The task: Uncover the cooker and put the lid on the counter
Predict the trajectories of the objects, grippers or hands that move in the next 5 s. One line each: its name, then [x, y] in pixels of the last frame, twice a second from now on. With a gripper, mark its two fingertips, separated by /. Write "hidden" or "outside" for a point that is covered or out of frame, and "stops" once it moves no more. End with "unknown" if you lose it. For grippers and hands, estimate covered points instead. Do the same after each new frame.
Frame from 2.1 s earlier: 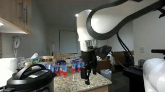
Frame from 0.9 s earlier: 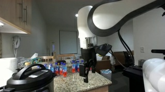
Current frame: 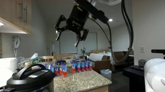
black cooker lid: [30, 77] [30, 77] [30, 77] [30, 77] [30, 77] [30, 77] [29, 77] [29, 77] [29, 77] [27, 77] [26, 79]
gripper: [76, 47]/[59, 41] [57, 44]/[40, 34] [57, 44]/[40, 35] [55, 55]/[41, 49] [32, 68]/[16, 60] [27, 72]/[16, 61] [22, 71]/[16, 62] [22, 71]/[20, 69] [22, 71]/[20, 70] [21, 73]/[19, 73] [27, 74]/[25, 74]

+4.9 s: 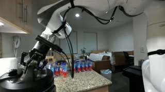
black cooker lid: [26, 78] [28, 79] [23, 78] [18, 71] [23, 61] [26, 54] [35, 52] [50, 57] [62, 61] [65, 63] [74, 66]
steel and black pressure cooker: [28, 89] [29, 89] [26, 89] [21, 87] [23, 85] stops
gripper: [26, 75]/[24, 74] [27, 74]/[26, 73] [21, 73]/[19, 72] [21, 64]/[19, 64] [19, 54]/[18, 53] [21, 49]/[20, 48] [32, 46]/[31, 45] [49, 52]/[49, 51] [60, 57]/[60, 56] [61, 59]/[61, 58] [73, 61]/[72, 61]

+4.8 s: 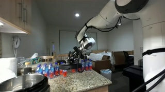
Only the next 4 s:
black cooker lid: [70, 66] [80, 67] [82, 71] [84, 74] [86, 76] stops
gripper: [68, 61]/[67, 61] [77, 63]/[76, 62] [79, 67]/[79, 67] [82, 69]/[82, 69] [82, 73]/[82, 72] [89, 73]/[86, 71] [91, 76]/[85, 72] [95, 70]/[88, 67] [97, 58]/[89, 58]

